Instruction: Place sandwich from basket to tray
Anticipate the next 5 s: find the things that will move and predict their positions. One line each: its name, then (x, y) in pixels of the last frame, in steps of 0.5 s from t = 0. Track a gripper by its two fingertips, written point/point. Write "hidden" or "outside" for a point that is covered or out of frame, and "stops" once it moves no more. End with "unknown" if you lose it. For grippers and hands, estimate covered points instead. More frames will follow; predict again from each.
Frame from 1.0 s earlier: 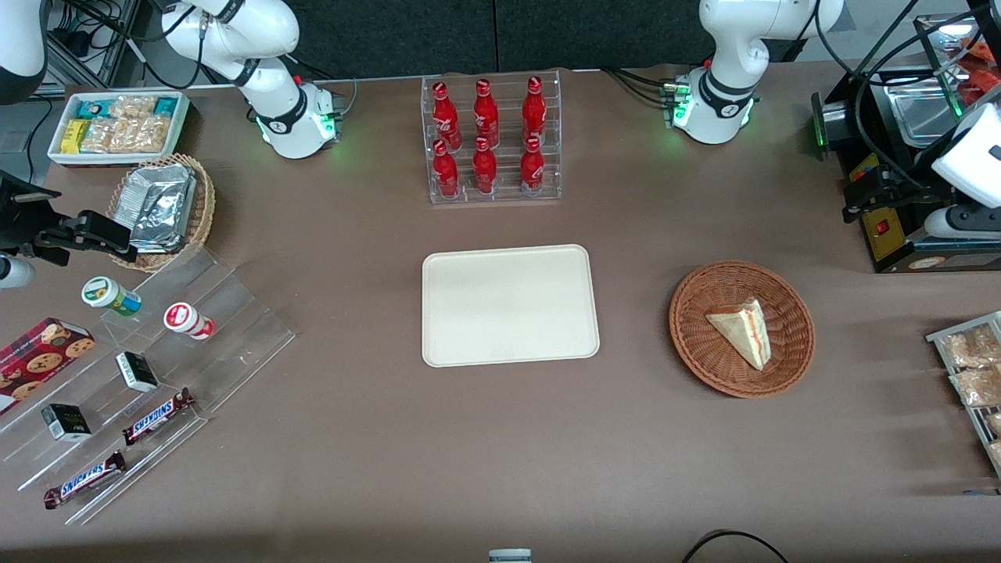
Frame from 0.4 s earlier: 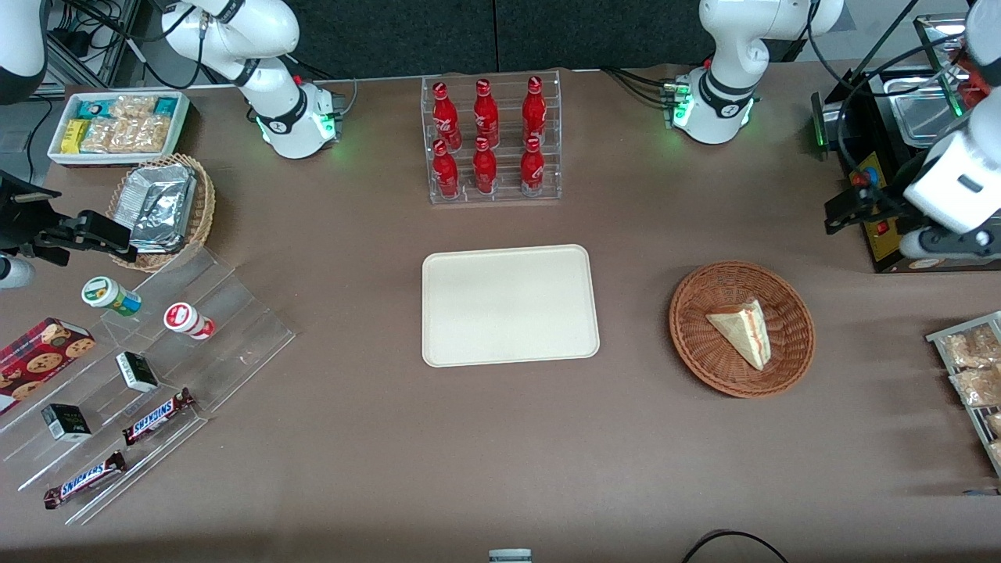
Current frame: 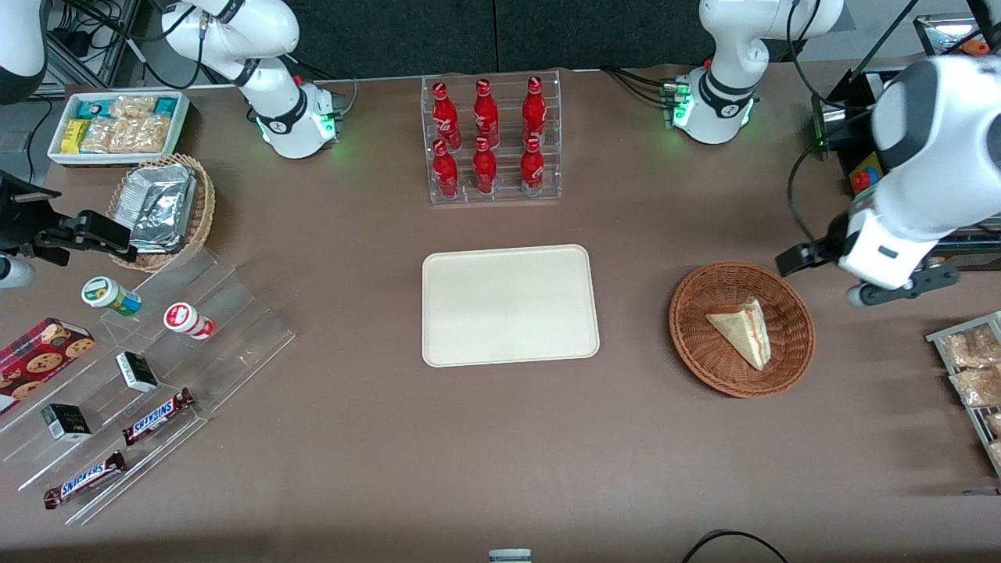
triangular sandwich: (745, 332) (745, 332) (745, 332) (745, 332) (745, 332) (748, 329) (743, 322) (680, 302) (581, 298) (524, 308) (508, 316)
gripper: (785, 270)/(837, 256) (749, 305)/(788, 285) (736, 319)/(771, 299) (729, 326)/(764, 306) (730, 327)/(759, 309) (740, 325)/(750, 319) (749, 306)/(755, 303) (676, 276)/(684, 275) (569, 268)/(576, 268) (513, 290)/(520, 290) (505, 298)/(511, 298)

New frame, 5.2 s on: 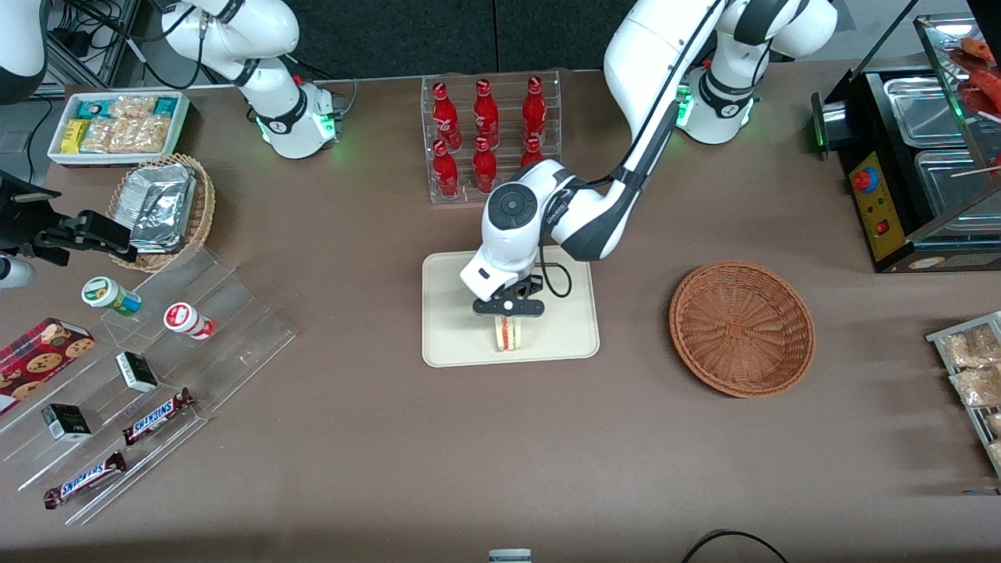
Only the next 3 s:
gripper: (504, 300)/(510, 300) (503, 299)/(512, 299) (489, 292)/(522, 292) (501, 279)/(548, 276) (609, 260)/(667, 250) (756, 241)/(819, 239) (841, 211)/(910, 210)

